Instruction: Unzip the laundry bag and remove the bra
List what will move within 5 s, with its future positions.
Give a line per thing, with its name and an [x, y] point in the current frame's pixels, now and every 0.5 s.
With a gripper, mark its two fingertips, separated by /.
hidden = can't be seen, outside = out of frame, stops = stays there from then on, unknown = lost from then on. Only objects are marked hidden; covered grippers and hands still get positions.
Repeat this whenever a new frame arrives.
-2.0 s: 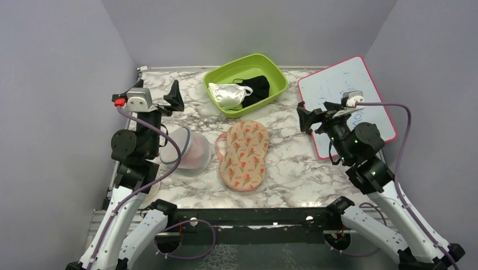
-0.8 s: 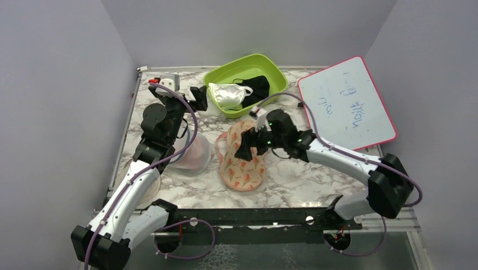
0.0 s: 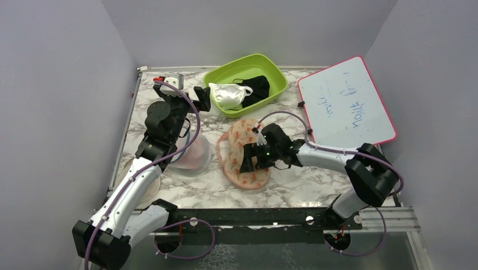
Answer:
peach floral laundry bag: [245, 154] [263, 148] [263, 148] [263, 149] [262, 150] [260, 150] [259, 151] [259, 150] [260, 148] stops
robot's left gripper: [182, 84]/[209, 87] [183, 85]/[210, 88] [188, 86]/[214, 90] [189, 87]/[215, 91] [190, 85]/[216, 89] [196, 86]/[222, 91] [213, 91]/[237, 99] [234, 121]/[255, 130] [225, 135]/[246, 138] [237, 149]/[254, 152] [243, 156]/[261, 163]
robot's right gripper: [241, 170]/[256, 166] [261, 144]/[280, 141] [250, 149]/[266, 144] [226, 145]/[242, 139] [249, 179]/[266, 168] [274, 150]/[296, 151] [262, 151]/[279, 146] [263, 150]/[281, 145] [270, 146]/[288, 145] [264, 136]/[282, 133] [267, 136]/[285, 133]

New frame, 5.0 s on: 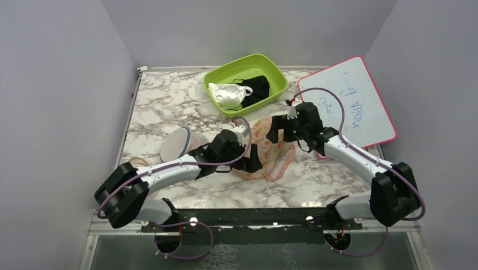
peach floral laundry bag: [263, 148] [261, 148] [264, 150] [266, 149] [267, 149] [266, 147] [265, 145] [256, 147] [244, 144] [235, 138] [228, 137]
robot's left gripper: [245, 159]/[262, 165] [230, 144]/[248, 147] [240, 157]/[246, 158] [242, 159]/[252, 161] [245, 162]/[255, 163] [245, 168]/[254, 167] [249, 159]/[256, 157] [250, 160]/[251, 159] [238, 156]/[239, 155] [231, 144]/[233, 143] [224, 143]/[225, 141]
robot's right gripper: [267, 136]/[285, 133] [267, 139]/[284, 135] [265, 149]/[282, 147] [265, 140]/[283, 138] [276, 154]/[287, 153] [273, 154]/[281, 154] [273, 153]/[280, 153] [265, 150]/[273, 149] [254, 143]/[266, 138] [255, 148]/[267, 138] [227, 179]/[234, 169]

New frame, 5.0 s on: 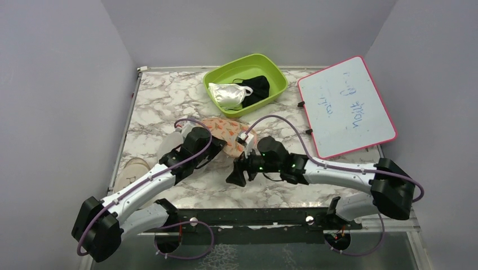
robot's left gripper: [224, 143]/[225, 141] [222, 144]/[223, 142] [222, 145]/[223, 143] [222, 144]/[223, 142] [221, 143]/[223, 142] [222, 144]/[223, 143] [221, 148]/[228, 145] [214, 147]/[231, 147] [230, 151]/[243, 157] [238, 158]/[248, 165] [240, 159]/[245, 162]
robot's right gripper: [227, 179]/[234, 169] [223, 167]/[228, 161] [222, 159]/[228, 155] [225, 153]/[226, 152] [229, 155]/[230, 155] [247, 159]/[248, 159] [255, 156]/[256, 155] [251, 161]/[252, 160] [249, 161]/[249, 161] stops

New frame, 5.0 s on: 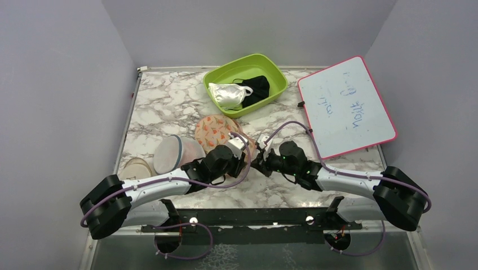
robot's right gripper: [249, 165]/[250, 164] [249, 170]/[252, 165] [249, 167]/[253, 162] [246, 165]/[249, 160] [246, 162]/[247, 159] [247, 161]/[248, 161] [247, 160]/[248, 160] [250, 159]/[250, 158] [255, 156]/[255, 155] [254, 146]/[254, 145] [253, 148]/[254, 147]

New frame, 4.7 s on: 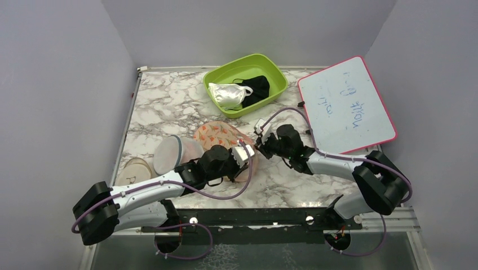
peach floral laundry bag: [226, 150] [227, 152] [228, 154] [229, 154] [231, 150] [232, 153] [232, 154] [234, 155] [235, 155] [237, 156] [241, 158]
robot's left gripper: [247, 165]/[248, 167] [245, 156]/[256, 166] [251, 152]/[253, 154] [254, 158]/[255, 160] [255, 171]/[257, 174] [253, 150]/[267, 163] [247, 149]/[260, 159] [249, 152]/[253, 154] [250, 160]/[251, 162] [253, 165]/[254, 167] [251, 169]/[253, 172]
robot's right gripper: [254, 146]/[255, 145] [254, 150]/[255, 150] [256, 158]/[256, 157] [256, 157]/[257, 156] [257, 147]/[258, 146] [258, 151]/[258, 151] [258, 153]/[258, 152] [258, 153]/[258, 153] [258, 154]/[259, 153] [254, 146]/[255, 146] [255, 147]/[256, 146]

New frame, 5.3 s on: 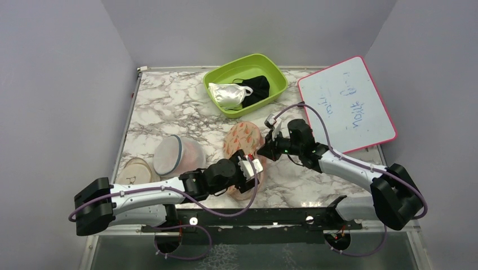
peach floral laundry bag: [244, 160] [245, 160] [245, 161] [246, 162] [247, 165] [248, 167] stops
robot's left gripper: [248, 160]/[257, 177] [244, 146]/[260, 159] [242, 145]/[255, 153] [249, 152]/[251, 153] [250, 155]/[251, 157] [253, 160]/[254, 162] [251, 155]/[258, 164] [259, 143]/[273, 157] [263, 143]/[266, 146] [263, 151]/[264, 153] [268, 151]/[269, 153]
robot's right gripper: [257, 152]/[257, 151] [257, 152]/[257, 152] [257, 154]/[258, 153] [258, 152]/[258, 151] [262, 145]/[262, 145] [264, 135]/[265, 135] [266, 140]/[266, 140] [266, 142]/[266, 141] [266, 143]/[267, 142] [266, 140]/[267, 140] [263, 134]/[263, 133]

